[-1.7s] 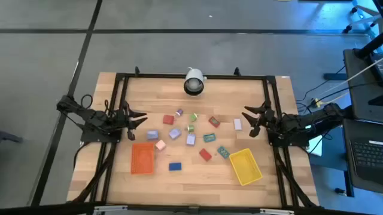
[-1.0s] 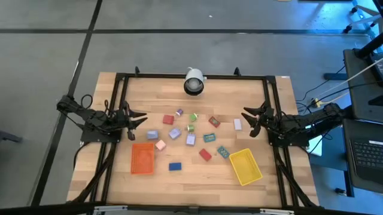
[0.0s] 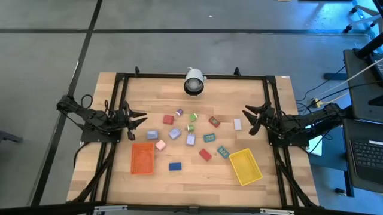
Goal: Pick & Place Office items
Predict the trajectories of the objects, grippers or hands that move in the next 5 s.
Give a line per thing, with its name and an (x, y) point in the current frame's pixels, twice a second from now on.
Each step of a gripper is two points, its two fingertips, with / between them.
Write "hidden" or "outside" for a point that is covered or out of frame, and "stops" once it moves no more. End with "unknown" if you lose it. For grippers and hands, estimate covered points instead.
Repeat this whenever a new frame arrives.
robot's right gripper: (242, 111)/(245, 106) (241, 114)/(243, 109) (250, 100)/(254, 95) (242, 105)/(248, 103) (241, 121)/(249, 118) (237, 124)/(247, 121) (234, 124)/(243, 122) (233, 126)/(242, 123) (233, 127)/(241, 126) (233, 127)/(238, 125) (232, 126)/(237, 125)

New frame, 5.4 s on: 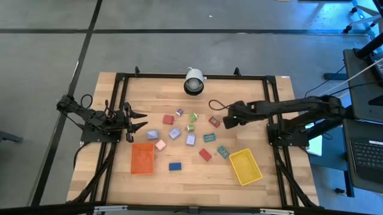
pale lavender box: hidden hidden (239, 133) hidden hidden hidden hidden hidden (239, 167) stops
robot's right gripper: (231, 121)/(236, 120) (234, 124)/(238, 123) (243, 145)/(247, 143) (243, 163)/(247, 161) (242, 169)/(247, 166) (240, 168)/(246, 165) (239, 168)/(245, 164) (234, 153)/(239, 149) (228, 128)/(235, 123) (221, 119)/(227, 113) (216, 120)/(222, 114)

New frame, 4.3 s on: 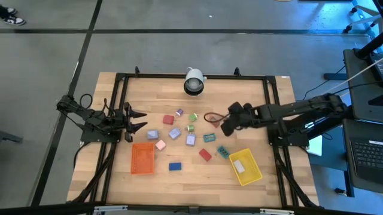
red box with gray label: (214, 122) (214, 122) (214, 122) (214, 122) (214, 122) (214, 122) (214, 122) (214, 123) (213, 119) (223, 118) (231, 128)
robot's left gripper: (147, 115)/(148, 123) (148, 114)/(148, 122) (150, 113)/(152, 121) (153, 109)/(156, 116) (158, 110)/(160, 117) stops
robot's right gripper: (223, 121)/(230, 115) (218, 119)/(224, 113) (214, 123)/(220, 117) (212, 124)/(217, 119) (212, 124)/(218, 119) (212, 126)/(218, 121) (213, 127)/(216, 123) (213, 126)/(217, 123) (212, 122)/(216, 118) (219, 118)/(222, 114) (230, 133)/(234, 130)

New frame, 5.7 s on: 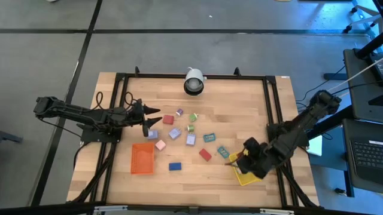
red box with gray label: (242, 157) (241, 165) (241, 167) stops
robot's left gripper: (161, 111)/(163, 118) (165, 112)/(167, 119) (168, 109)/(171, 116) (170, 107)/(172, 114) (170, 107)/(172, 113) (173, 107)/(175, 114) (182, 110)/(185, 118) (186, 111)/(189, 119) (189, 114)/(192, 122) stops
robot's right gripper: (241, 161)/(246, 158) (241, 169)/(245, 166) (240, 170)/(245, 167) (239, 170)/(245, 166) (240, 170)/(246, 166) (237, 155)/(242, 151) (233, 130)/(240, 126) (231, 126)/(238, 121) (231, 126)/(238, 120) (230, 126)/(236, 120) (227, 127)/(233, 121)

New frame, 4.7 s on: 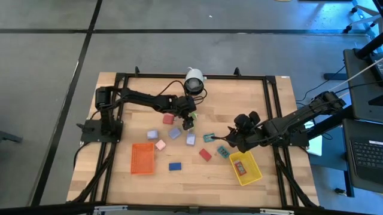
green tape roll: (193, 117) (193, 117) (193, 117) (193, 117) (194, 117) (196, 115) (188, 111) (168, 124) (151, 139) (143, 147) (143, 152)
robot's left gripper: (190, 112)/(193, 120) (191, 114)/(194, 122) (192, 115)/(195, 123) (194, 115)/(197, 122) (194, 116)/(196, 121) (198, 114)/(199, 119) (191, 108)/(192, 113) (169, 124)/(170, 129) (153, 137)/(154, 143) (143, 147)/(145, 152) (144, 152)/(146, 157)
robot's right gripper: (228, 127)/(235, 121) (227, 127)/(233, 121) (224, 129)/(230, 123) (224, 130)/(230, 123) (224, 130)/(229, 123) (224, 130)/(229, 123) (224, 127)/(229, 121) (223, 125)/(229, 118) (221, 125)/(227, 119) (219, 125)/(225, 119) (218, 126)/(223, 119)

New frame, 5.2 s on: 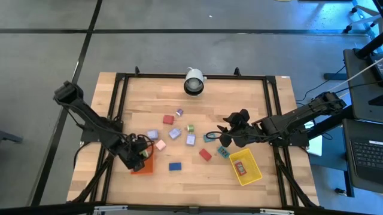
robot's left gripper: (144, 152)/(146, 157) (146, 152)/(148, 159) (148, 152)/(150, 161) (152, 138)/(154, 148) (155, 113)/(157, 124) (161, 116)/(161, 126) (164, 114)/(163, 124) (164, 115)/(164, 125) (164, 115)/(164, 124) (168, 114)/(168, 124) (169, 115)/(169, 124)

